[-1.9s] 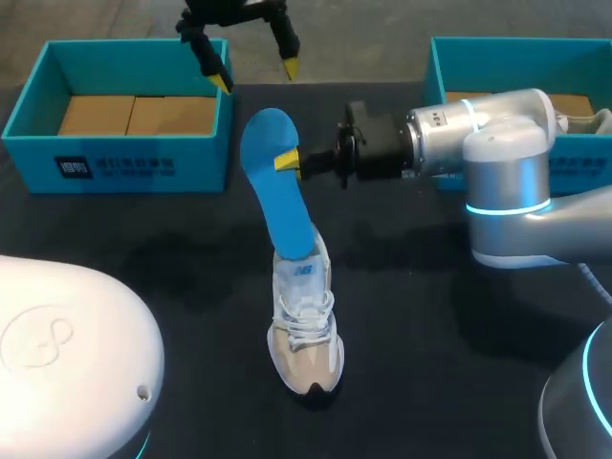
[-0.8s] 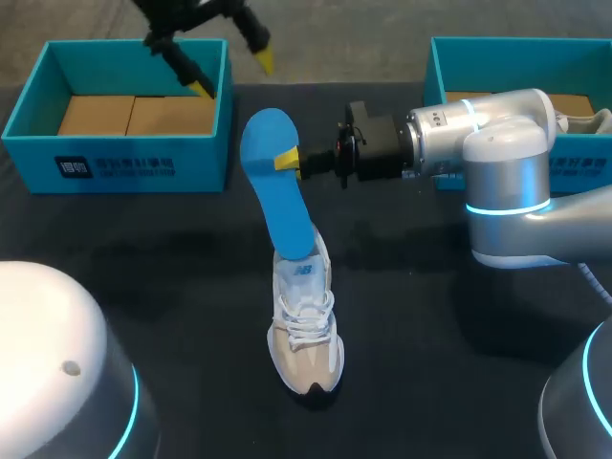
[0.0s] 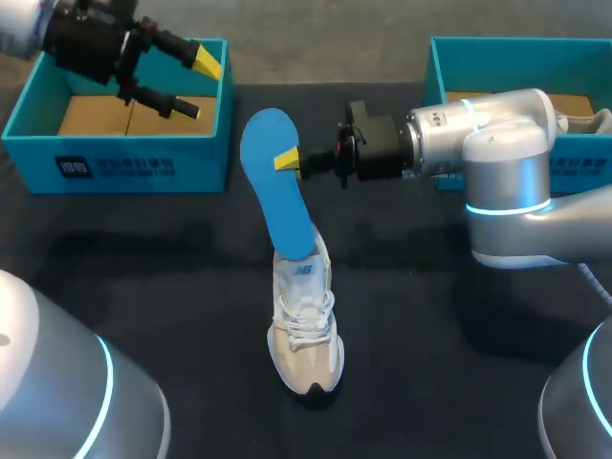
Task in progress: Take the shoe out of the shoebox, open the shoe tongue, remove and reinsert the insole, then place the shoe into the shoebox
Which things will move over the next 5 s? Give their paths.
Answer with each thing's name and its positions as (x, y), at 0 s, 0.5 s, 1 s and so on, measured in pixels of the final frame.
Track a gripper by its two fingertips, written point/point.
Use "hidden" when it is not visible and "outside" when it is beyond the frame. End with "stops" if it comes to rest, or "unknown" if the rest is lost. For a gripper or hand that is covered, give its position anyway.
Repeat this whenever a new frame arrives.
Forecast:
robot's left gripper: (199, 111)/(219, 74) (204, 119)/(205, 78) (204, 120)/(205, 80) (208, 119)/(207, 80) (209, 118)/(206, 81) (208, 121)/(203, 82) (207, 120)/(201, 82) (206, 121)/(199, 82) (205, 122)/(197, 84) (200, 130)/(192, 93) (199, 136)/(188, 100)

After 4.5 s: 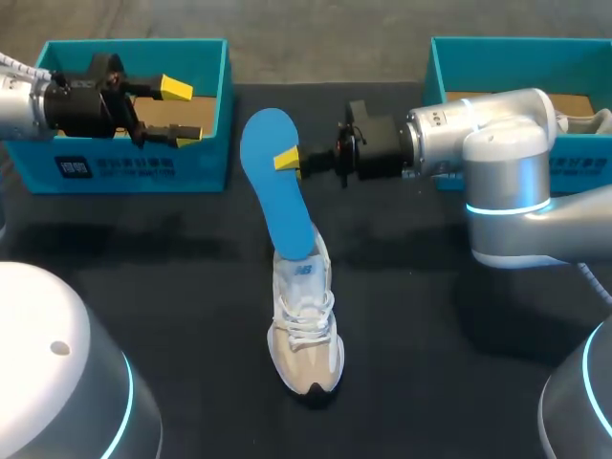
blue and black insole: (277, 180) (275, 172) (273, 165) (270, 159) (265, 157) (266, 157) (264, 160) (262, 164) (258, 170) (269, 174) (283, 177)
robot's left gripper: (200, 130)/(192, 93) (199, 136)/(188, 100) (208, 135)/(199, 104) (221, 139)/(209, 109) (244, 132)/(238, 112) (251, 127)/(249, 120) (254, 127)/(254, 125) (248, 131)/(247, 129) (241, 136)/(241, 133) (260, 145)/(260, 143) (273, 145)/(273, 142)
robot's right gripper: (274, 165)/(275, 166) (274, 157)/(274, 158) (272, 150)/(273, 151) (267, 143)/(267, 144) (262, 141)/(262, 142) (265, 141)/(265, 142) (265, 139)/(267, 151) (278, 131)/(285, 167) (316, 141)/(326, 179) (318, 136)/(341, 176) (279, 137)/(321, 172)

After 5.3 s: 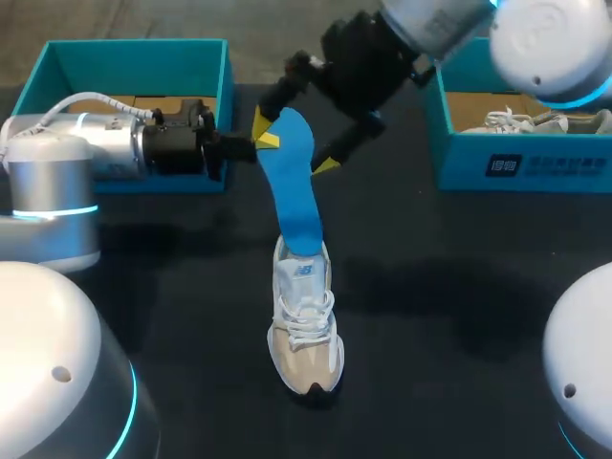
blue and black insole: (292, 179) (294, 177) (295, 174) (294, 172) (288, 169) (281, 166) (273, 163) (264, 163) (258, 167) (258, 159) (257, 134)
robot's left gripper: (278, 144)/(278, 141) (280, 142)/(280, 139) (284, 141)/(284, 139) (283, 138)/(283, 136) (276, 133)/(275, 131) (269, 131)/(269, 128) (259, 127)/(258, 124) (250, 126)/(249, 123) (246, 131)/(245, 128) (249, 127)/(248, 125) (248, 100)/(247, 98)
robot's right gripper: (255, 138)/(307, 168) (235, 153)/(298, 166) (224, 165)/(290, 169) (212, 162)/(278, 165) (233, 151)/(298, 162) (263, 146)/(322, 166) (287, 147)/(338, 173) (304, 156)/(344, 188) (312, 159)/(337, 192) (321, 164)/(332, 199) (321, 166)/(332, 200)

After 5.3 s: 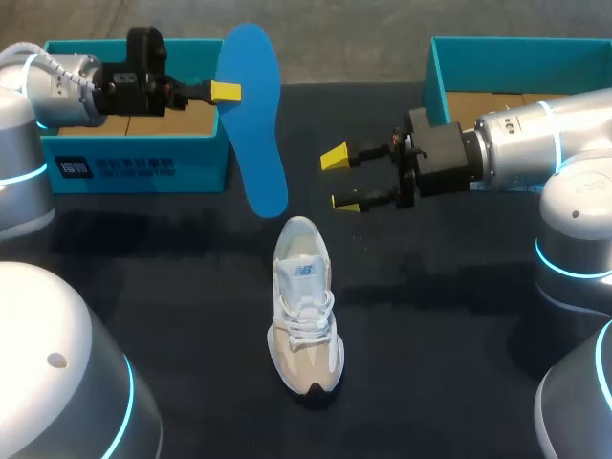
blue and black insole: (253, 117) (256, 101) (258, 86) (259, 85) (256, 91) (257, 101) (258, 122) (266, 136) (265, 149) (265, 153) (269, 160)
robot's left gripper: (240, 91)/(240, 91) (241, 80)/(241, 81) (244, 72)/(244, 74) (245, 84)/(245, 88) (245, 88)/(245, 92) (245, 91)/(245, 95) (244, 127)/(245, 130) (253, 146)/(254, 148) (253, 159)/(254, 162) (254, 162)/(255, 164) (260, 173)/(260, 175)

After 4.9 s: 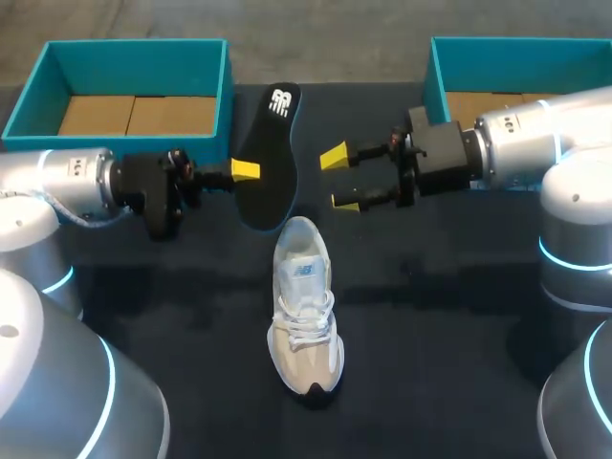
blue and black insole: (269, 159) (272, 163) (276, 166) (279, 166) (281, 165) (284, 164) (285, 165) (287, 167) (291, 172) (295, 176) (297, 179)
robot's left gripper: (259, 172)/(259, 174) (262, 174)/(262, 176) (266, 180)/(266, 182) (268, 178)/(269, 180) (272, 177)/(273, 178) (275, 177)/(275, 179) (277, 179)/(278, 181) (276, 170)/(279, 186) (255, 165)/(257, 191) (237, 164)/(231, 194) (214, 156)/(201, 189)
robot's right gripper: (321, 166)/(332, 199) (308, 167)/(321, 199) (293, 162)/(306, 190) (288, 170)/(295, 183) (286, 172)/(291, 182) (284, 176)/(289, 186) (285, 182)/(286, 184) (286, 183)/(286, 185) (298, 188)/(299, 190) (301, 194)/(301, 195) (299, 203)/(299, 204)

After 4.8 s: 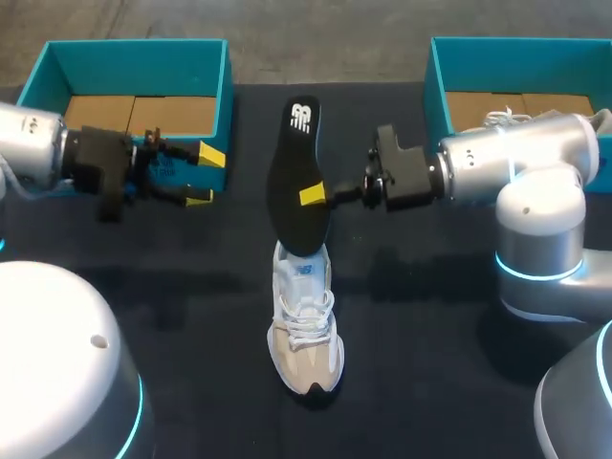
blue and black insole: (297, 179) (296, 179) (295, 180) (299, 164) (289, 152) (284, 154) (286, 153) (288, 154) (289, 156) (291, 159) (292, 173)
robot's left gripper: (223, 162)/(212, 194) (212, 153)/(199, 186) (213, 153)/(199, 187) (211, 160)/(193, 192) (211, 166)/(190, 196) (225, 177)/(201, 206) (229, 171)/(205, 201) (244, 182)/(219, 212) (248, 178)/(223, 208) stops
robot's right gripper: (300, 200)/(301, 201) (297, 204)/(297, 205) (297, 203)/(297, 204) (303, 193)/(303, 194) (295, 187)/(295, 187) (288, 188)/(288, 187) (287, 187)/(287, 186) (297, 189)/(297, 188) (294, 190)/(294, 189) (296, 195)/(296, 194) (297, 206)/(297, 206)

